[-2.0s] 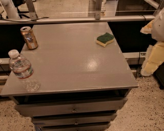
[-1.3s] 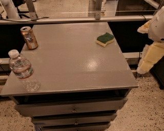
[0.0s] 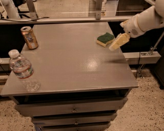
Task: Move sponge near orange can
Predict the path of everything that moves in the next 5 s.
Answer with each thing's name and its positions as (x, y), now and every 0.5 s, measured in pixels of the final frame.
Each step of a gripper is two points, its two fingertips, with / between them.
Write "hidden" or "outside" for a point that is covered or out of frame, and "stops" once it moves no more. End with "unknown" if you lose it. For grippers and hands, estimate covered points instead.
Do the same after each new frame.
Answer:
green and yellow sponge: (105, 40) (105, 40) (105, 40) (105, 39) (106, 38) (106, 37) (107, 35) (105, 32) (99, 28) (92, 23) (85, 21)
robot gripper with yellow fingers: (111, 49)/(120, 24) (106, 45)/(118, 25) (104, 42)/(118, 26) (104, 42)/(117, 29) (103, 43)/(111, 34) (102, 44)/(106, 38) (102, 42)/(104, 39) (100, 40)/(102, 37) (94, 35)/(96, 32) (87, 31)/(89, 28) (80, 29)/(82, 26)

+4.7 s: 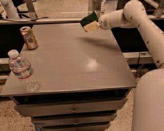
green and yellow sponge: (90, 21) (83, 21) (77, 20) (69, 20) (60, 22) (52, 25) (49, 30) (48, 32) (47, 33) (47, 34) (48, 38)
robot gripper with yellow fingers: (85, 29)/(87, 26) (78, 29)/(80, 26) (72, 28)/(74, 25) (64, 28)/(66, 25) (55, 30)/(57, 27) (48, 33)/(50, 30) (45, 37)/(47, 34) (44, 39)/(45, 36) (43, 40)/(45, 36) (43, 40)/(45, 36) (44, 39)/(48, 34)

